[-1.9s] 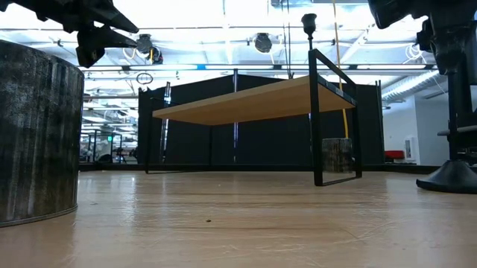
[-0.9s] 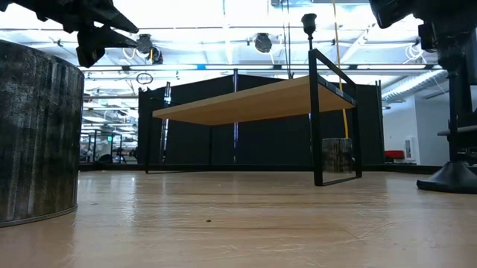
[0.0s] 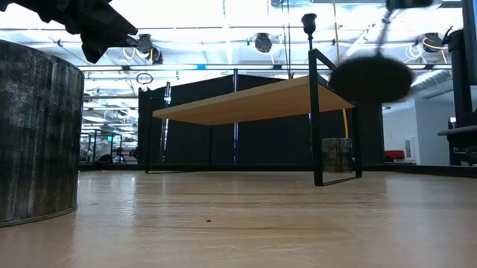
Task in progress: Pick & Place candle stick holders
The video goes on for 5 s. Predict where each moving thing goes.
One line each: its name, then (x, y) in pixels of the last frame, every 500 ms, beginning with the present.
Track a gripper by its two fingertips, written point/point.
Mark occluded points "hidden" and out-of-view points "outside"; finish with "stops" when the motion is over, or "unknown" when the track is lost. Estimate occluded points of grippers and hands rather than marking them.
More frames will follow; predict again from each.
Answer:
tall black candlestick holder: (379, 40) (292, 7) (291, 11) (294, 29) (295, 31) (296, 33) (297, 38) stops
robot's right gripper: outside outside outside outside outside (312, 1)/(312, 1) (315, 10)/(315, 10) (315, 12)/(315, 13) (314, 11)/(315, 14) (314, 9)/(316, 15) outside/(316, 7)

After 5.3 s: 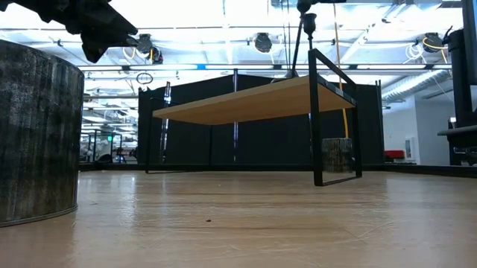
robot's left gripper: (139, 43)/(138, 32) (139, 43)/(138, 32) (139, 43)/(137, 32) (140, 44)/(139, 34) (141, 34)/(141, 22) (120, 27)/(121, 14) (36, 14)/(43, 1) outside outside outside outside
robot's right gripper: outside/(315, 5) outside outside outside outside outside (357, 7)/(357, 7) (361, 29)/(361, 29) (374, 33)/(374, 33) (372, 41)/(372, 41) (374, 42)/(374, 42)

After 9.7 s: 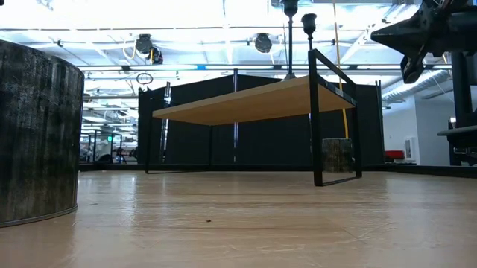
robot's left gripper: outside outside outside outside/(5, 56) (17, 63)/(18, 63) (20, 52)/(24, 49) outside outside outside outside outside

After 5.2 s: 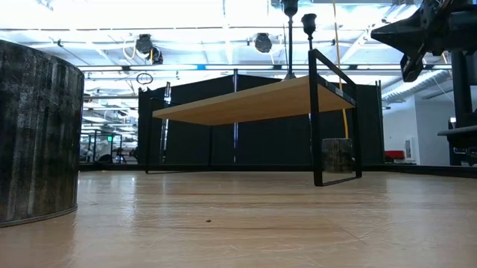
black candlestick holder: hidden (17, 58) (115, 25) (184, 17) (221, 30) (245, 38) (250, 44) (250, 50) (250, 57) (253, 56) (257, 56)
robot's left gripper: outside (9, 20)/(10, 18) outside outside (200, 2)/(201, 1) (223, 17)/(223, 15) (230, 25)/(230, 24) (231, 36)/(232, 35) (232, 37)/(234, 35) (232, 39)/(236, 33) (238, 35)/(242, 29)

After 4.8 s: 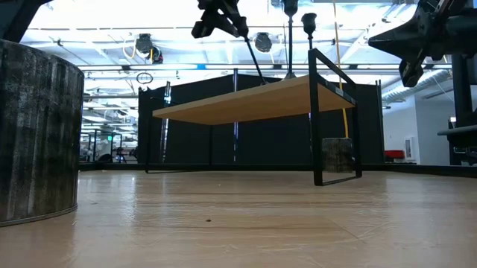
black candlestick holder: (255, 56) (260, 56) (265, 56) (269, 57) stops
robot's left gripper: (236, 37)/(240, 30) (243, 31)/(247, 24) (241, 27)/(245, 21) (182, 16)/(185, 12) (144, 12)/(148, 7) outside (105, 11)/outside (70, 54)/(68, 41) (72, 66)/(58, 29) (55, 112)/(36, 88) (57, 128)/(38, 107)

